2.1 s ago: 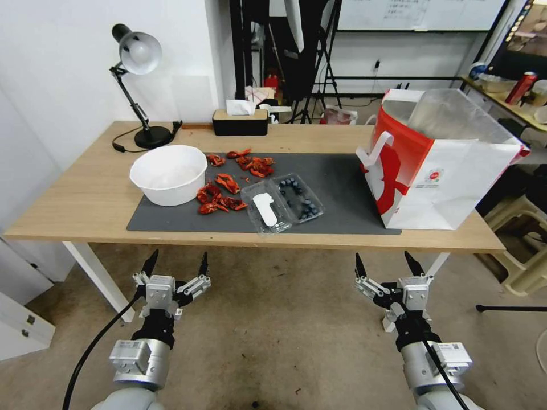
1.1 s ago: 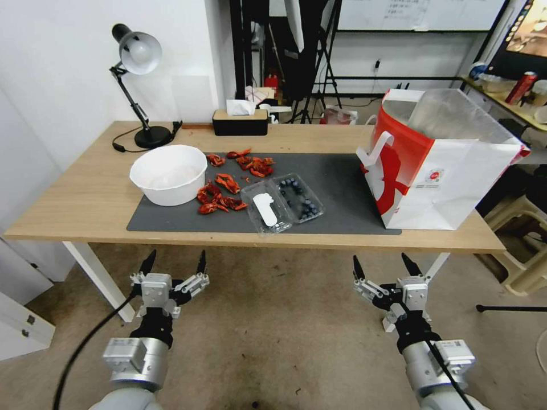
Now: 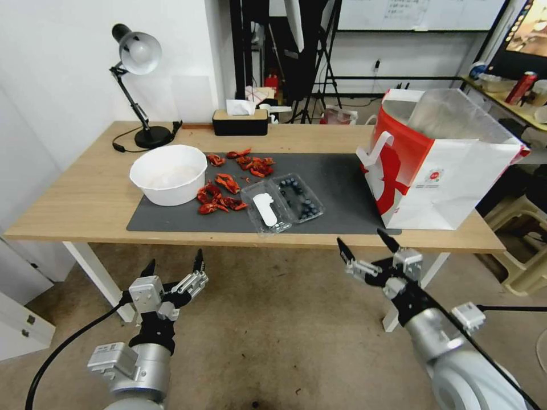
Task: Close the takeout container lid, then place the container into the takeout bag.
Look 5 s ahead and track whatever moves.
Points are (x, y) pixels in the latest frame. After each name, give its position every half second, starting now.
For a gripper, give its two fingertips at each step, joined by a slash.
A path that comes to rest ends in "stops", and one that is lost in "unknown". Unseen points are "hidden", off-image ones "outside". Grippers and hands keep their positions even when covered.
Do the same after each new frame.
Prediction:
robot's right gripper: (377, 230)/(339, 239) (374, 207)/(340, 213) (353, 190)/(321, 195) (348, 198)/(318, 204) (346, 196)/(316, 203) (342, 192)/(312, 200) (341, 195)/(311, 204) (344, 197)/(313, 206) (348, 199)/(317, 208) (351, 200)/(318, 207) (354, 202)/(321, 209)

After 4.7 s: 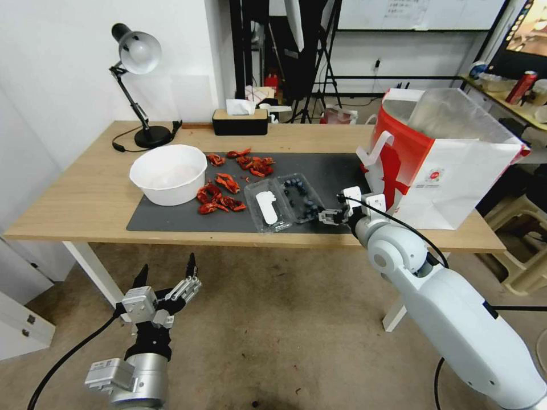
robot's left gripper: (149, 266)/(193, 255) (148, 268)/(192, 256) (149, 268)/(194, 257) (150, 267)/(195, 256) (154, 262)/(198, 252) (177, 262)/(218, 256) (211, 256)/(243, 247) (247, 232)/(264, 217) (277, 235)/(292, 218) (292, 231)/(308, 212) (296, 229)/(313, 210)
robot's right gripper: (352, 200)/(319, 207) (354, 204)/(321, 211) (355, 209)/(321, 215) (357, 206)/(322, 211) (373, 189)/(336, 197) (413, 231)/(372, 237) (401, 243)/(362, 250) (396, 249)/(357, 257) (398, 258)/(358, 265) (399, 262)/(358, 268) (400, 263)/(360, 269)

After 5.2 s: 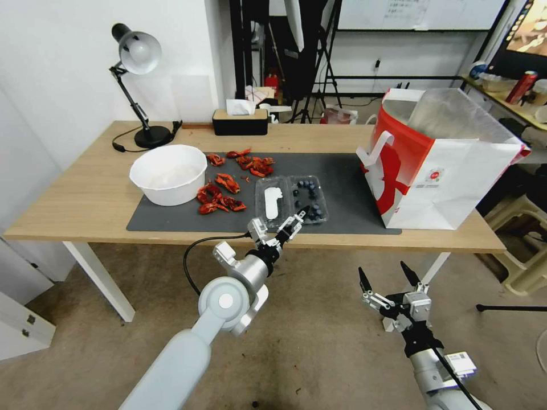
clear plastic blueberry container: (291, 202) (291, 202) (291, 202) (290, 201) (289, 200) (292, 196) (298, 195) (302, 195) (305, 195) stops
robot's left gripper: (293, 228)/(310, 208) (289, 229)/(305, 209) (283, 227)/(298, 205) (281, 226)/(293, 202) (277, 222)/(286, 196) (275, 213)/(284, 188) (281, 208)/(288, 184) (285, 205)/(294, 182) (295, 206)/(306, 184) (300, 199)/(312, 177) (304, 194)/(316, 173)
robot's right gripper: (400, 263)/(360, 269) (400, 263)/(360, 269) (398, 265)/(358, 271) (394, 267)/(354, 274) (392, 269)/(352, 276) (391, 269)/(352, 276) (392, 271)/(352, 278) (393, 272)/(353, 279) stops

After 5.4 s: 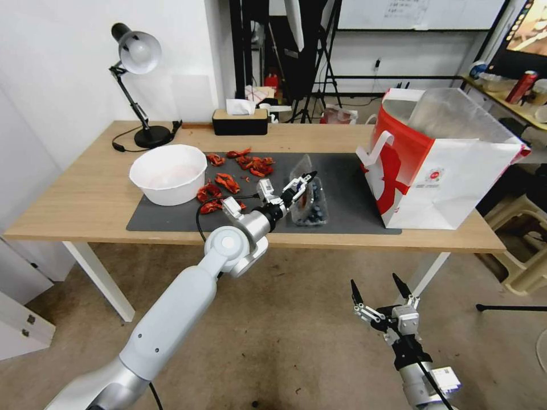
robot's left gripper: (307, 190)/(317, 174) (312, 189)/(315, 184) (309, 196)/(309, 196) (304, 202)/(304, 202) (304, 202)/(304, 202) (303, 201)/(303, 201) (302, 201)/(302, 201) (302, 200)/(302, 200) (302, 200)/(302, 200) (300, 198)/(301, 198) (295, 190)/(296, 190)
robot's right gripper: (392, 275)/(352, 281) (393, 273)/(352, 280) (395, 260)/(354, 267) (388, 228)/(361, 220) (365, 211)/(352, 192) (343, 199)/(328, 178) (334, 195)/(314, 176) (325, 199)/(304, 182) (320, 201)/(303, 189) (311, 202)/(306, 199) (311, 200)/(311, 200)

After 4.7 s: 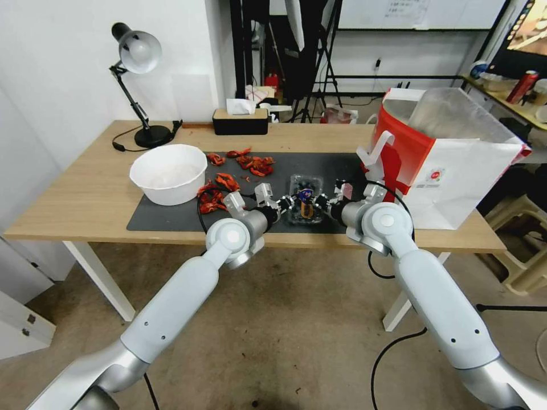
clear plastic blueberry container: (306, 200) (308, 199) (312, 167) (320, 121) (422, 56) (489, 67) hidden hidden hidden hidden hidden
robot's left gripper: (300, 196)/(300, 196) (279, 185)/(280, 185) (230, 206)/(245, 202) (163, 228)/(200, 228) (153, 248)/(191, 246) (166, 252)/(204, 252) (177, 257)/(213, 257) (174, 256)/(211, 256) (170, 254)/(207, 254) (155, 254)/(194, 253) (149, 260)/(188, 260)
robot's right gripper: (309, 200)/(309, 200) (312, 198)/(312, 198) (311, 183)/(311, 183) (327, 117)/(327, 117) (431, 48)/(431, 48) (497, 70)/(496, 70) (468, 102)/(457, 100) (472, 117)/(434, 110) (460, 88)/(415, 80) (402, 127)/(360, 134) (392, 209)/(352, 219)

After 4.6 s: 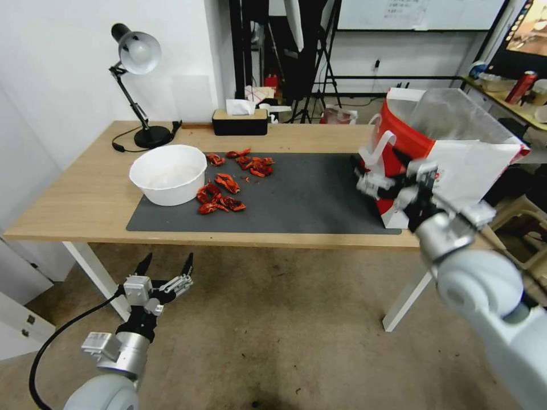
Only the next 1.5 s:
robot's left gripper: (154, 254)/(193, 254) (150, 261)/(189, 261) (162, 266)/(200, 267) (163, 268)/(202, 268)
robot's right gripper: (395, 145)/(354, 154) (391, 228)/(350, 236) (391, 259)/(351, 263) (392, 260)/(353, 263)

